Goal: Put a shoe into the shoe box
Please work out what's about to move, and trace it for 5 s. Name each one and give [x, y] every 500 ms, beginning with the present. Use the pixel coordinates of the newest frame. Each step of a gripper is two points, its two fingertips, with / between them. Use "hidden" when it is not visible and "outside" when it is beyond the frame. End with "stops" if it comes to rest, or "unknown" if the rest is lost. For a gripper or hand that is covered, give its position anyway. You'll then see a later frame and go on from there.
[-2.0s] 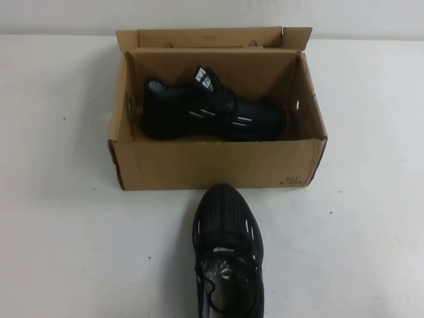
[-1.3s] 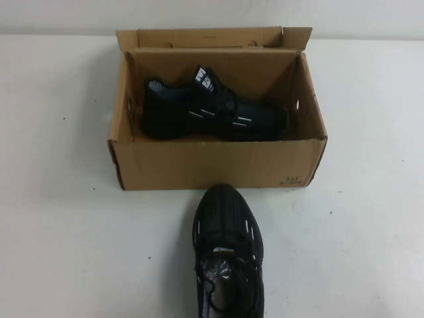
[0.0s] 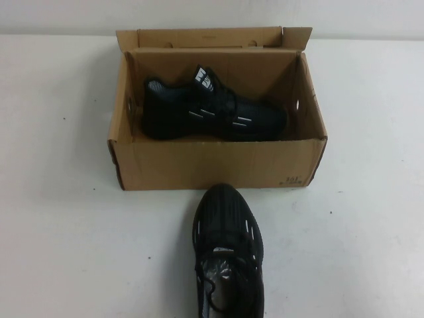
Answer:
robot's left gripper: outside outside outside outside outside outside outside outside [14, 252]/[14, 252] [5, 252]/[5, 252] outside
robot's right gripper: outside outside outside outside outside outside outside [301, 233]/[301, 233] [187, 314]/[187, 314] [195, 281]/[208, 273] [192, 303]/[209, 294]

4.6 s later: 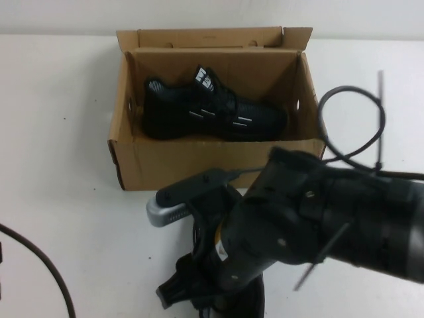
black sneaker with white stripes: [229, 260] [235, 259] [250, 239] [277, 190] [277, 194] [285, 208] [292, 210] [278, 221] [261, 223] [255, 222] [254, 227]
robot's left gripper: outside outside [6, 253]/[6, 253] [81, 235]/[81, 235] [134, 192]/[134, 192] [166, 197]/[166, 197] [157, 191]/[171, 161] [159, 189]/[172, 155] [176, 186]/[187, 154] [188, 183]/[191, 176] [190, 185]/[193, 178]
robot's right gripper: [189, 292]/[212, 279] [198, 301]/[203, 298] [222, 260]/[223, 259] [296, 174]/[296, 173] [289, 207]/[290, 206] [308, 223]/[309, 222] [314, 224]/[314, 223] [308, 230]/[308, 229] [276, 237]/[276, 235] [277, 241]/[278, 240] [273, 259]/[282, 242]

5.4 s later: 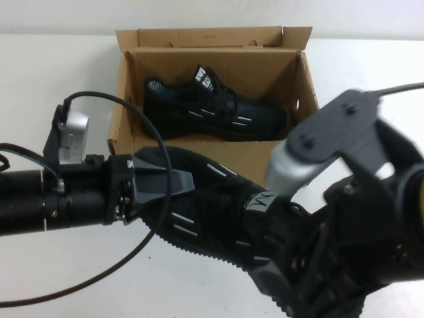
black sneaker with white stripes: [253, 232] [254, 232] [256, 233] [257, 233] [267, 227] [318, 204] [368, 154] [372, 140] [317, 113] [262, 85] [232, 103]
robot's left gripper: [187, 186]/[192, 181] [183, 183]/[188, 179] [186, 184]/[190, 181] [187, 183]/[191, 180] [185, 183]/[199, 175] [175, 176]/[196, 164] [187, 154]/[188, 154] [125, 113]/[125, 113] [75, 118]/[75, 118] outside outside
robot's right gripper: [260, 278]/[303, 238] [312, 178]/[364, 218] [230, 192]/[279, 231] [216, 176]/[243, 200] [233, 195]/[235, 196] [295, 155]/[297, 157] [372, 105]/[374, 107] [378, 95]/[380, 96] [300, 71]/[301, 72] [249, 44]/[251, 44] [219, 61]/[220, 61]

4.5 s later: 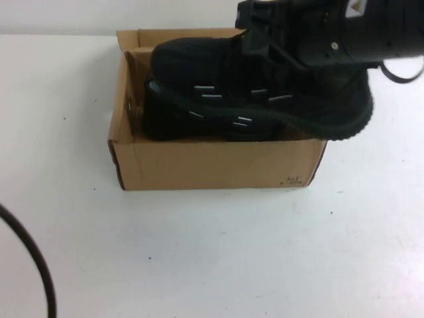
black sneaker with white stripes: [262, 85] [232, 103] [202, 122] [204, 131] [205, 132] stops
robot's left gripper: outside outside outside outside outside outside [44, 108]/[44, 108] [47, 187]/[47, 188] [49, 213]/[49, 213] stops
robot's right gripper: [249, 44]/[251, 44] [219, 61]/[220, 61] [196, 102]/[197, 102] [201, 120]/[202, 120] [195, 116]/[214, 122] [231, 44]/[239, 44] outside outside outside outside outside

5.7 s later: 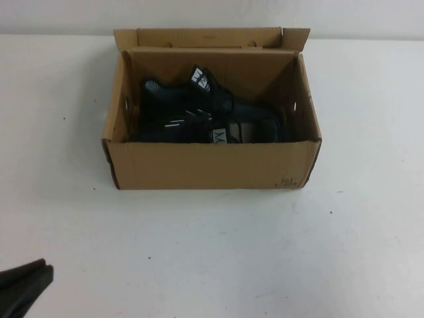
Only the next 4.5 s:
robot's left gripper: [47, 268]/[47, 268] outside outside outside outside outside stops

